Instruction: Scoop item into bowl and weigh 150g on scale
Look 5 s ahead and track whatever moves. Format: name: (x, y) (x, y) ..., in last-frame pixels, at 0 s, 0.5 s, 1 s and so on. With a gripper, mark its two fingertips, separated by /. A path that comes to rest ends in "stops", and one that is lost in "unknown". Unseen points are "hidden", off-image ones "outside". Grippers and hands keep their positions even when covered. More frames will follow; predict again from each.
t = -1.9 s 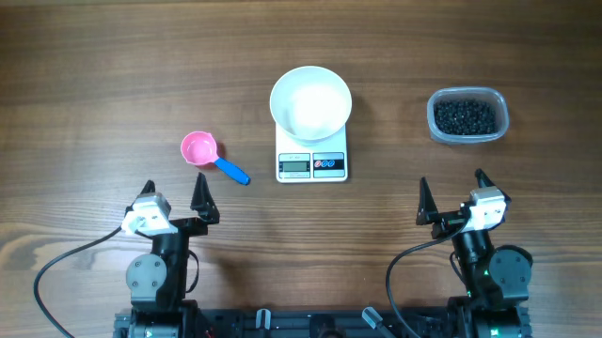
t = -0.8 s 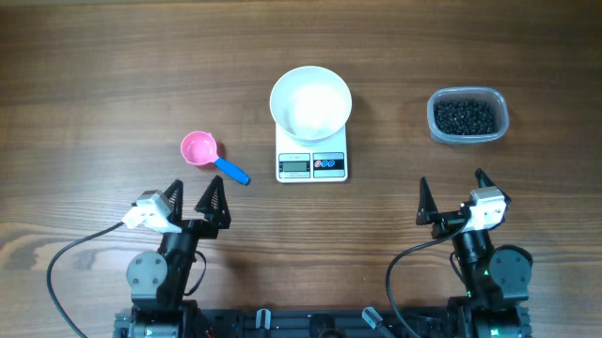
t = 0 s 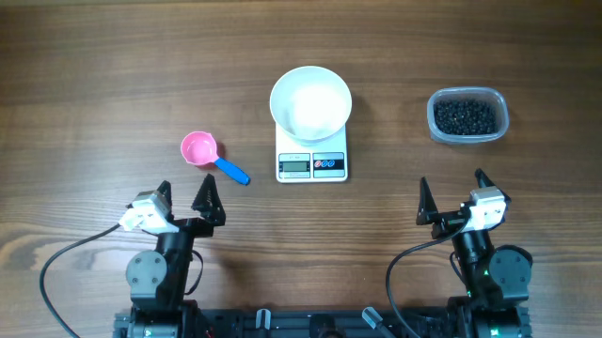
robot's left gripper: (168, 181)/(209, 176) (160, 164)/(204, 153) (172, 160)/(212, 147) (198, 181)/(234, 171) (209, 205)/(232, 177) (216, 192)/(234, 169) (212, 201)/(229, 177) (177, 177)/(198, 153) (184, 172)/(203, 151) (183, 166)/(197, 150) (187, 159)/(194, 150)

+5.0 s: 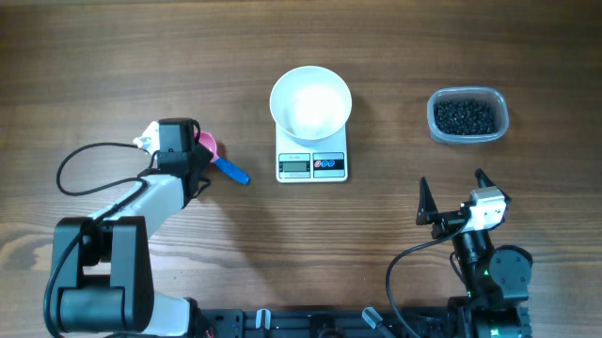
pink scoop with blue handle: (212, 156) (216, 153) (229, 137) (236, 144) (244, 146) (245, 148) (255, 148) (294, 154) (292, 158) (278, 162) (271, 166)
robot's left gripper: (187, 159)/(194, 150) (195, 154)/(195, 154) (212, 133)/(212, 133) (219, 137)/(219, 137) (231, 139)/(231, 139) (233, 140)/(233, 139) (240, 140)/(240, 140) (285, 154)/(286, 154) (247, 168)/(247, 168) (241, 180)/(241, 180) (254, 177)/(254, 177)
robot's right gripper: (424, 178)/(476, 170) (424, 178)/(476, 170) (424, 178)/(476, 170) (419, 177)/(453, 176) (402, 189)/(414, 190) (391, 195)/(419, 199) (390, 195)/(419, 199) (375, 180)/(395, 181) (303, 193)/(322, 181) (290, 183)/(301, 178) (292, 181)/(300, 178)

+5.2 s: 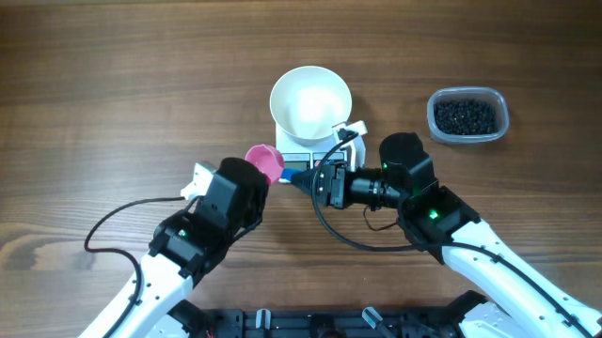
pink scoop with blue handle: (277, 168) (282, 171) (281, 174) (282, 175) stops
robot's right gripper: (293, 177)/(301, 175) (286, 180)/(292, 178) (286, 179)/(293, 177) (289, 180)/(293, 179) (291, 182)/(293, 182) (292, 182)/(292, 182) (291, 184)/(292, 184) (290, 185)/(292, 185) (290, 186)/(292, 186) (289, 189)/(291, 188) (287, 191)/(291, 190)

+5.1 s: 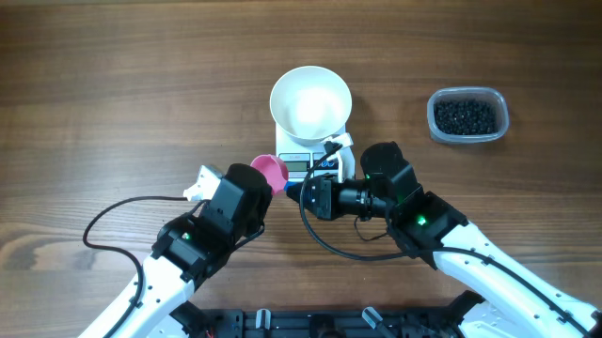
pink scoop with blue handle: (282, 179) (281, 179) (281, 180) (281, 180) (281, 180) (281, 180) (281, 181) (280, 181) (279, 181) (297, 177) (334, 167)
robot's left gripper: (264, 186)/(265, 186) (264, 187)/(264, 187) (264, 188)/(264, 187) (264, 188)/(264, 187) (264, 188)/(264, 187) (264, 188)/(264, 187) (264, 188)/(264, 187) (262, 190)/(263, 189) (262, 190)/(263, 189) (259, 198)/(266, 182) (241, 201)/(257, 160)
robot's right gripper: (288, 191)/(290, 190) (287, 191)/(290, 190) (286, 192)/(291, 191) (286, 192)/(291, 191) (285, 192)/(291, 191) (289, 191)/(290, 191) (289, 191)/(291, 190) (286, 191)/(292, 190) (287, 190)/(291, 190) (289, 189)/(290, 189) (344, 175)/(345, 175)

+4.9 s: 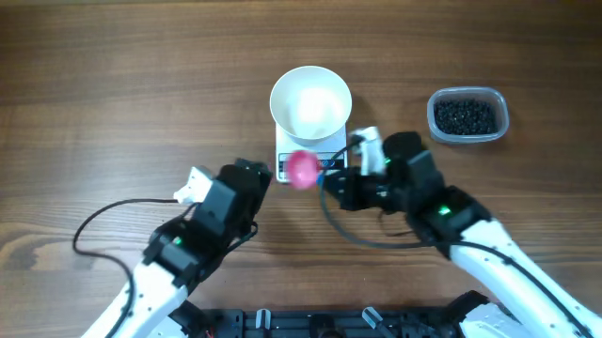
pink scoop with blue handle: (314, 174) (416, 139) (453, 123) hidden (478, 120) stops
robot's left gripper: (249, 207)/(265, 165) (215, 189)/(241, 156) (211, 201)/(241, 168) (214, 205)/(245, 172) (214, 206)/(246, 174) (201, 196)/(241, 168) (203, 198)/(242, 171) (276, 187)/(276, 187) (317, 167)/(317, 167) (321, 162)/(321, 162) (321, 162)/(321, 162)
robot's right gripper: (322, 181)/(322, 181) (419, 151)/(420, 151) (457, 139)/(458, 139) (483, 110)/(484, 110) (471, 118)/(472, 117) (473, 115)/(474, 115) (482, 112)/(483, 112) stops

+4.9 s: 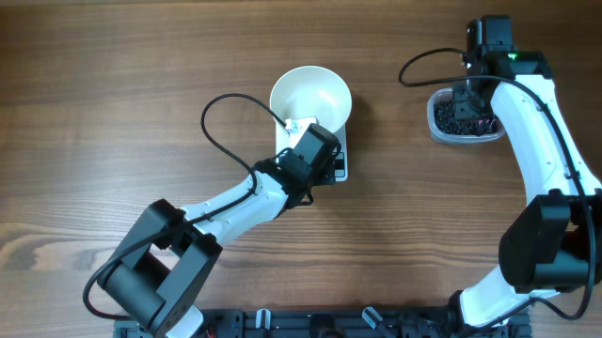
robot's left gripper: (321, 161)/(321, 161) (321, 163)/(321, 163) (320, 162)/(320, 162) (320, 160)/(320, 160) (323, 169)/(325, 169) (270, 175)/(306, 174) (232, 195)/(282, 200) (237, 184)/(282, 203) (217, 174)/(263, 202) (212, 172)/(259, 200) (209, 171)/(256, 198)

